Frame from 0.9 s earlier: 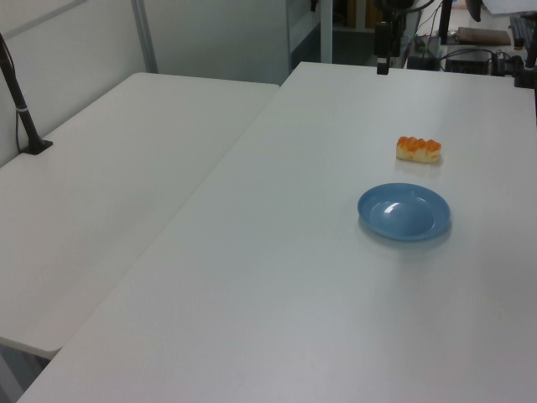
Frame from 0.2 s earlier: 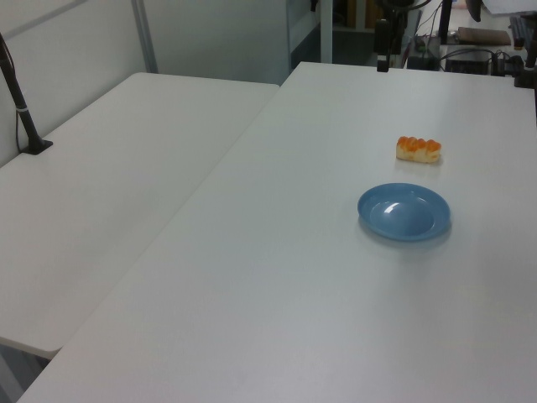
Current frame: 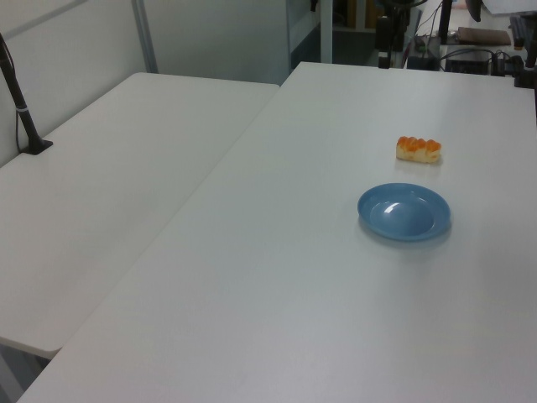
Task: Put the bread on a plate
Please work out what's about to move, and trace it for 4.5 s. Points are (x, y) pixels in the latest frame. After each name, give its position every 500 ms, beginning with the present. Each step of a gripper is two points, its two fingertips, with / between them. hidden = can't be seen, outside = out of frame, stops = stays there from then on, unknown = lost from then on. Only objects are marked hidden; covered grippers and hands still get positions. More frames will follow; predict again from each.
orange-topped bread roll: (419, 149) (419, 149) (419, 149) (419, 149) (416, 150) (404, 155) (392, 175) (393, 196) (394, 204) (394, 204)
gripper: (397, 52)/(384, 68) (419, 52)/(409, 67) (433, 114)/(425, 132) (428, 136)/(420, 153) (419, 149)/(414, 159) (403, 155)/(399, 163) (391, 176)/(388, 186) (395, 192)/(391, 208) (392, 173)/(386, 195) (393, 96)/(385, 117)

